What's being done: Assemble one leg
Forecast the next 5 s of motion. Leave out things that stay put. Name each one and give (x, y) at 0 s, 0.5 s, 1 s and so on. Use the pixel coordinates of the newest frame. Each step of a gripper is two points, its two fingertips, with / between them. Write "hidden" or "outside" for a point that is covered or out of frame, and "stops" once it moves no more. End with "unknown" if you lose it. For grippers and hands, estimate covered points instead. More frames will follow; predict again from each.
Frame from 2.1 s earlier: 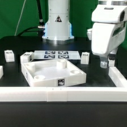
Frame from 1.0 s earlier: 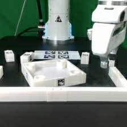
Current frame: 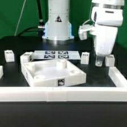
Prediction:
white square tabletop: (53, 73) (53, 73) (53, 73) (53, 73) (53, 73) (53, 73) (55, 74) (61, 75) (71, 76) (81, 78) (85, 78)
gripper: (99, 65)/(97, 58) (85, 65)/(80, 57) (71, 64)/(65, 57) (58, 65)/(50, 58) (48, 67)/(39, 60) (49, 69)/(42, 62) (46, 66)/(45, 65) (46, 66)/(45, 65) (64, 68)/(63, 67) (75, 69)/(75, 68) (80, 70)/(80, 69)

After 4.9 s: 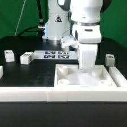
white square tabletop: (85, 78) (88, 78) (91, 78) stops
gripper: (81, 70)/(80, 69) (83, 69)/(82, 68) (86, 69)/(86, 68) (87, 73)/(84, 65) (87, 73)/(84, 64) (92, 59)/(91, 52) (94, 59)/(95, 52) (97, 58)/(109, 54) (100, 57)/(117, 55) (100, 55)/(116, 54) (102, 56)/(118, 55)

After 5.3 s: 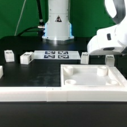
white table leg with markers: (110, 60) (110, 60) (110, 60) (110, 60) (110, 54) (110, 50) (109, 48) (111, 46) (113, 44) (109, 48) (111, 50)
gripper: (102, 57)/(118, 56) (100, 60)/(116, 59) (102, 60)/(114, 59) (105, 60)/(112, 60) (107, 53)/(114, 52) (109, 53)/(117, 52) (105, 45)/(113, 44) (107, 42)/(115, 41) (109, 42)/(117, 41) (104, 47)/(112, 45) (106, 48)/(114, 47)

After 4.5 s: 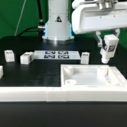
white table leg with markers: (109, 48) (111, 50) (112, 56) (114, 61) (120, 65) (119, 66) (118, 67) (117, 67) (116, 66) (116, 67) (115, 69)
gripper: (104, 47)/(112, 45) (106, 48)/(114, 47) (102, 54)/(111, 53) (107, 59)/(116, 58) (114, 63)/(123, 61) (112, 63)/(121, 62) (112, 64)/(122, 63) (110, 64)/(120, 63) (111, 64)/(120, 62) (110, 63)/(119, 62) (108, 67)/(117, 66)

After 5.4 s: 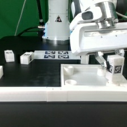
gripper: (108, 68)/(117, 67) (103, 70)/(121, 68) (102, 70)/(122, 67) (105, 58)/(125, 56) (106, 61)/(126, 57) (106, 62)/(126, 57) (111, 61)/(121, 58) (111, 60)/(121, 58) (110, 60)/(122, 59) (111, 60)/(123, 60) (109, 59)/(126, 61)

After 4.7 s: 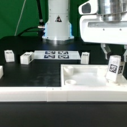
white table leg with markers: (115, 70) (116, 70) (117, 71) (117, 70) (116, 70) (116, 70) (114, 71) (112, 71) (113, 71) stops
gripper: (112, 59)/(123, 61) (106, 60)/outside (112, 61)/outside (111, 64)/outside (115, 63)/(123, 59) (115, 62)/(122, 60) (109, 63)/(120, 61) (107, 62)/(118, 61) (109, 61)/(117, 62) (110, 61)/(117, 63) (105, 61)/outside

